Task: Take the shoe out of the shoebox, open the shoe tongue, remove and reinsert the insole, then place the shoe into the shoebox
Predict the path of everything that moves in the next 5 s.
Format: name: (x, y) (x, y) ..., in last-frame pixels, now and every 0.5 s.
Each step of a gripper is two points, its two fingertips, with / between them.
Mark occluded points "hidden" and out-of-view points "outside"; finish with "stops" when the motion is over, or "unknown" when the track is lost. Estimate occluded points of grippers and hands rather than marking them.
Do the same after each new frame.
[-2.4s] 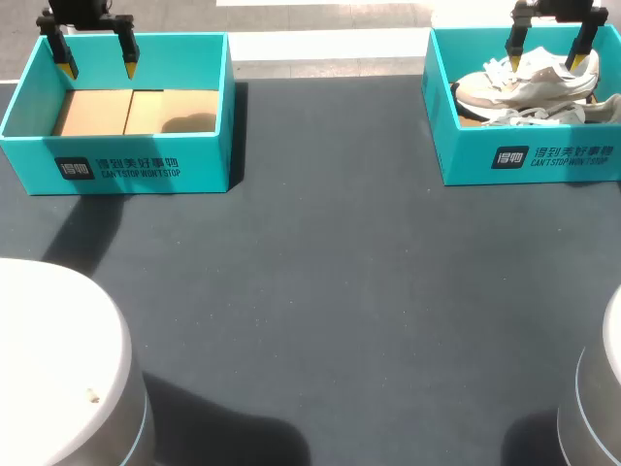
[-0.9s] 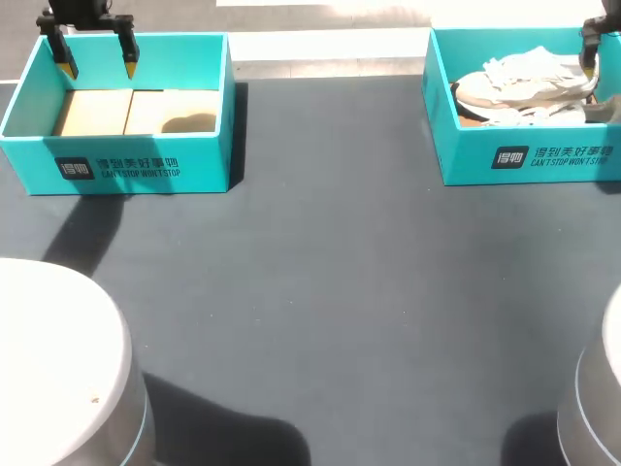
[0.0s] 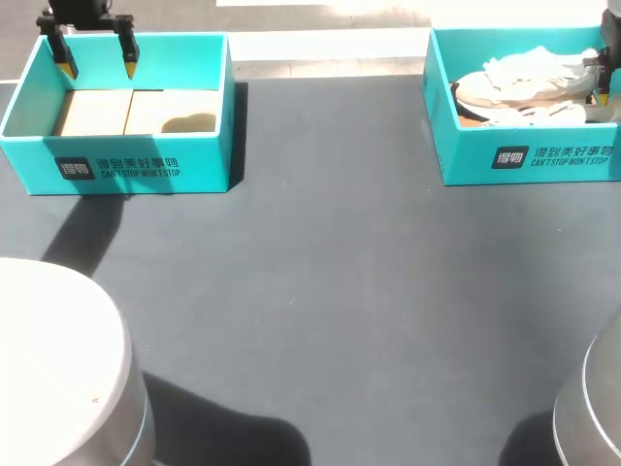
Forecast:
white and beige sneaker: (555, 130) (555, 130) (555, 130) (555, 104) (550, 49) (516, 61) (482, 73) (438, 113) (391, 160) (344, 207) (315, 259)
robot's right gripper: (604, 108)/outside (604, 122)/outside (615, 131)/outside outside outside outside (588, 61)/(595, 60) (541, 121)/(548, 120) (535, 126)/(542, 125) (459, 191)/(466, 191) (422, 242)/(428, 242)

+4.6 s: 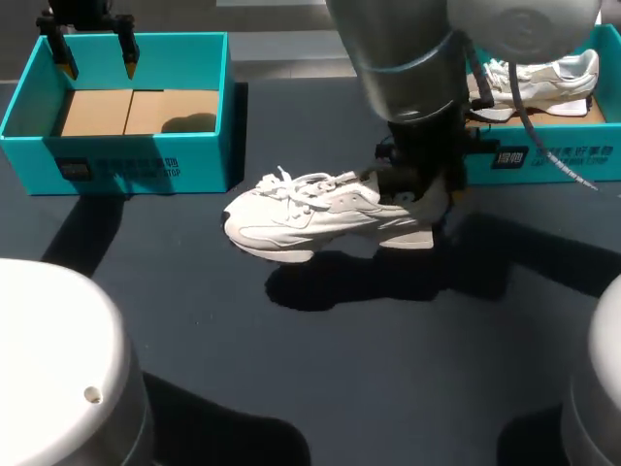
white and beige sneaker: (335, 217) (313, 267) (304, 300) (298, 301) stops
robot's right gripper: (447, 200)/(453, 200) (420, 256)/(426, 256) (401, 284)/(406, 284) (390, 285)/(395, 284) (367, 284)/(400, 281) (352, 240)/(408, 243) (365, 204)/(424, 190) (373, 213)/(416, 179) (402, 238)/(420, 193) (435, 250)/(422, 202) (442, 256)/(430, 209)

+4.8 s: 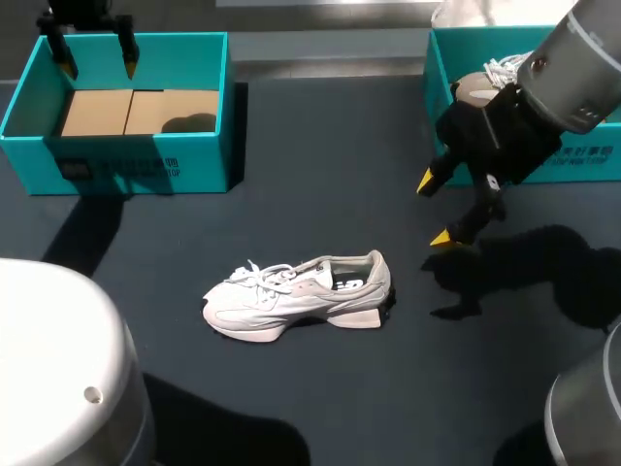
robot's right gripper: (436, 249)/(424, 202) (457, 261)/(447, 218) (480, 258)/(469, 215) (479, 257)/(469, 214) (479, 256)/(469, 214) (479, 256)/(469, 213) (479, 254)/(469, 211) (494, 273)/(483, 227) (498, 298)/(487, 251) (495, 313)/(486, 267) (495, 311)/(485, 266)

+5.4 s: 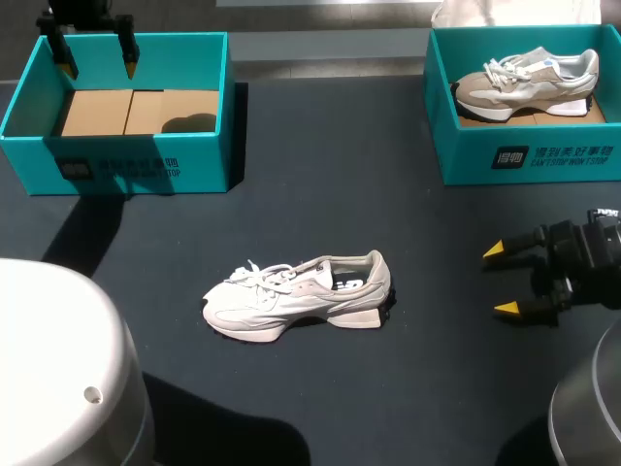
robot's right gripper: (495, 311)/(485, 266) (491, 314)/(482, 269) (436, 315)/(435, 269) (431, 316)/(431, 271) (431, 316)/(431, 271) (431, 316)/(431, 271) (431, 316)/(431, 271) (411, 317)/(411, 272) (384, 316)/(386, 273) (364, 320)/(365, 277) (350, 325)/(352, 283)

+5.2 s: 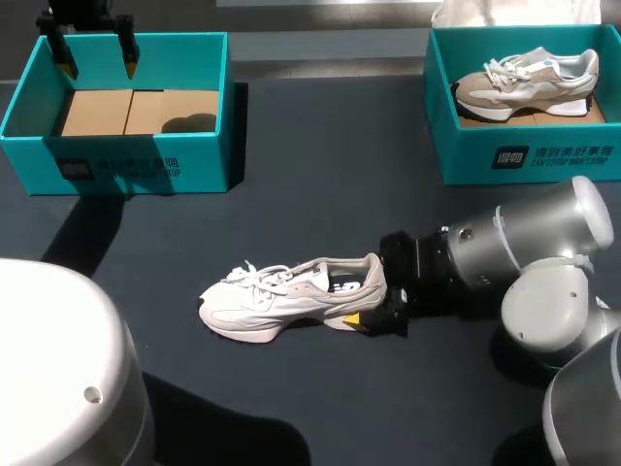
robot's left gripper: (79, 81)/(130, 80) (79, 81)/(130, 80) (84, 80)/(134, 79) (122, 116)/(175, 112) (128, 167)/(185, 165) (146, 186)/(203, 183) (205, 232)/(262, 229) (254, 250)/(310, 247) (274, 265)/(328, 261) (281, 278)/(334, 275) (272, 288)/(324, 287)

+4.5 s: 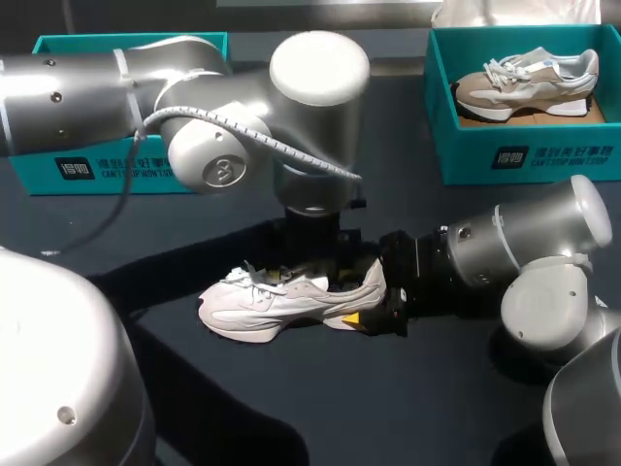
robot's left gripper: (281, 278)/(334, 275) (272, 288)/(324, 287) (275, 283)/(296, 283) (257, 275)/(259, 275) (212, 292)/(214, 292) (200, 305)/(227, 300) (215, 255)/(271, 257) (244, 215)/(294, 238) (276, 224)/(284, 235) (282, 236)/(282, 237) (317, 264)/(317, 264)

